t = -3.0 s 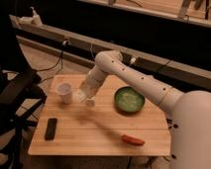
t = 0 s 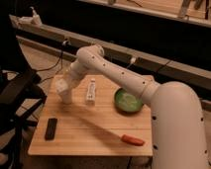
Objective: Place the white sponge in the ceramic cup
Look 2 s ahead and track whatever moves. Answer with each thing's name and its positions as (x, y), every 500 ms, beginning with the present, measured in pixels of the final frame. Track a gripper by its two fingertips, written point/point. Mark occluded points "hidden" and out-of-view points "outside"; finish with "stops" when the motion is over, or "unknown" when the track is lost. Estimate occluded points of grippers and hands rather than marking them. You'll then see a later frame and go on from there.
robot's right gripper: (72, 88)/(67, 80) (72, 83)/(71, 81) (69, 83)/(68, 81) (72, 88)/(66, 76) (74, 91)/(65, 74)

